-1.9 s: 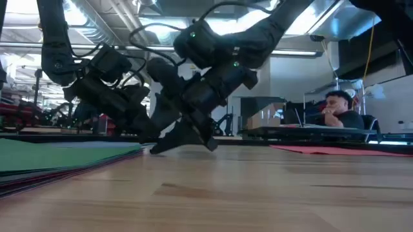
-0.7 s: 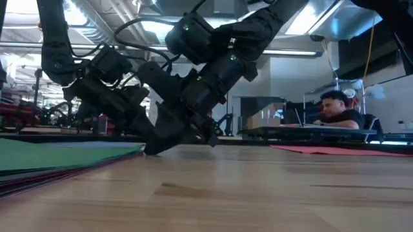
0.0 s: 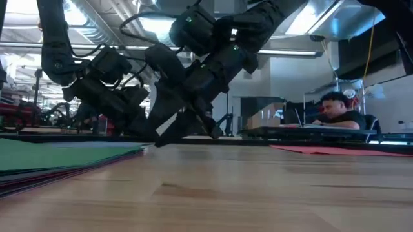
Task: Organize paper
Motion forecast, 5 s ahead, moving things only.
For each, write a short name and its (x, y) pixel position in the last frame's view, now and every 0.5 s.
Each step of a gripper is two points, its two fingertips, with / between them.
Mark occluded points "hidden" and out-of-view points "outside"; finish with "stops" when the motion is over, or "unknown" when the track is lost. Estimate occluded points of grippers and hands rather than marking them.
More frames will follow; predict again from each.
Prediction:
green paper sheet: (52, 155) (52, 155) (52, 154) (52, 154) (52, 154) (52, 154) (52, 154) (52, 153) (65, 158) (121, 158) (200, 151)
right gripper: (156, 146)/(146, 130) (149, 153)/(143, 133) (145, 153)/(141, 145) (154, 146)/(151, 144) (158, 144)/(153, 141) (152, 148)/(146, 142) (146, 153)/(138, 143) (144, 151)/(139, 147) (171, 140)/(168, 138) (215, 138)/(212, 137) (238, 126)/(235, 125)

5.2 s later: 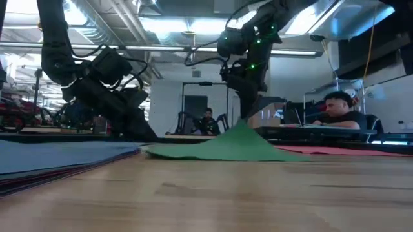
green paper sheet: (232, 148) (247, 146) (245, 151) (244, 151) (244, 151) (232, 150) stops
left gripper: (159, 140)/(156, 141) (162, 139)/(159, 141) (179, 126)/(177, 129) (175, 131)/(172, 133) (173, 120)/(170, 122) (174, 118)/(171, 121) stops
right gripper: (245, 119)/(242, 119) (248, 119)/(245, 119) (248, 120)/(243, 119) (245, 119)/(239, 119) (228, 151)/(225, 150) (221, 149)/(219, 148) (222, 148)/(220, 147) (222, 134)/(218, 133) (223, 135)/(219, 135) (224, 142)/(220, 141) (224, 148)/(221, 148)

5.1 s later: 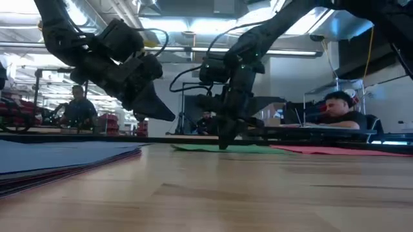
left gripper: (176, 117)/(173, 121) (172, 122)/(170, 124) (170, 125)/(167, 128) (168, 124)/(165, 127) (165, 122)/(163, 125) (165, 124)/(162, 126) (165, 124)/(162, 126) (165, 124)/(162, 126) (165, 124)/(162, 126) (165, 124)/(162, 126) (163, 122)/(159, 125)
right gripper: (225, 150)/(221, 149) (221, 145)/(217, 144) (208, 137)/(205, 135) (170, 123)/(166, 120) (149, 129)/(145, 125) (140, 136)/(136, 131) (141, 133)/(136, 127) (138, 139)/(130, 129) (137, 148)/(128, 139) (135, 152)/(131, 148) (139, 144)/(136, 141)

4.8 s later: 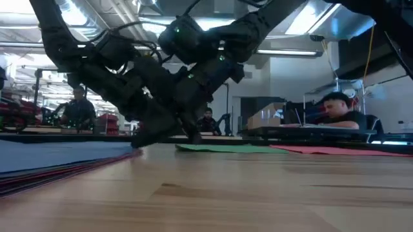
blue paper sheet: (52, 157) (57, 155) (74, 158) (78, 156) (83, 153) (85, 151) (98, 158) (116, 142) (94, 140) (85, 133) (101, 133)
left gripper: (165, 124)/(162, 126) (160, 120)/(154, 122) (137, 100)/(116, 106) (134, 95)/(117, 104) (130, 90)/(119, 103) (126, 95)/(120, 102) (133, 124)/(130, 127) (147, 109)/(145, 111) (123, 117)/(120, 118) (116, 116)/(114, 117) (128, 112)/(126, 113)
right gripper: (134, 148)/(132, 145) (145, 139)/(143, 136) (163, 125)/(161, 123) (156, 109)/(153, 107) (148, 93)/(145, 90) (143, 84)/(141, 81) (144, 84)/(140, 80) (157, 77)/(153, 74) (165, 77)/(162, 74) (167, 78)/(164, 75) (170, 80)/(166, 77)

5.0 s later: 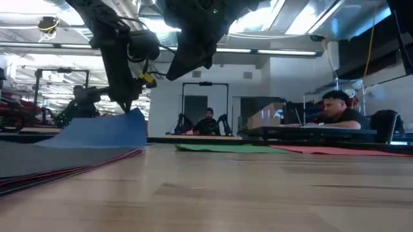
blue paper sheet: (101, 133) (89, 144) stops
left gripper: (128, 112)/(126, 113) (132, 111)/(128, 112) (132, 111)/(130, 112) (88, 129)/(75, 128) (91, 129)/(75, 128) (89, 133)/(81, 133) (81, 145)/(74, 145) (76, 148)/(70, 148) (71, 148)/(65, 148) (69, 148)/(64, 148) (76, 146)/(72, 146)
right gripper: (170, 80)/(166, 77) (170, 81)/(167, 78) (175, 84)/(172, 81) (177, 72)/(174, 69) (195, 66)/(192, 64) (222, 87)/(219, 84) (223, 91)/(220, 88) stops

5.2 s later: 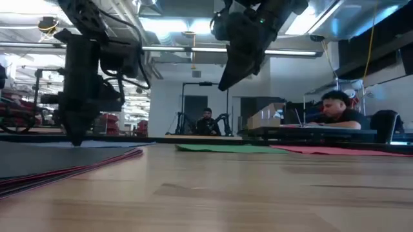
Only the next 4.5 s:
gray paper sheet: (50, 159) (50, 159) (50, 159) (50, 159) (50, 159) (50, 159) (53, 157) (58, 155) (132, 166) (190, 174)
left gripper: (79, 146)/(75, 146) (86, 137)/(81, 137) (96, 135)/(77, 130) (112, 134)/(80, 128) (117, 142)/(91, 133) (118, 149)/(106, 145) (125, 141)/(120, 142) (137, 127)/(134, 128) (165, 114)/(161, 116) (187, 104)/(183, 106)
right gripper: (221, 91)/(218, 88) (221, 91)/(218, 88) (221, 88)/(218, 85) (221, 88)/(218, 85) (221, 88)/(218, 85) (221, 88)/(218, 85) (225, 90)/(222, 87) (232, 94)/(229, 91) (254, 85)/(251, 82) (271, 77)/(268, 74)

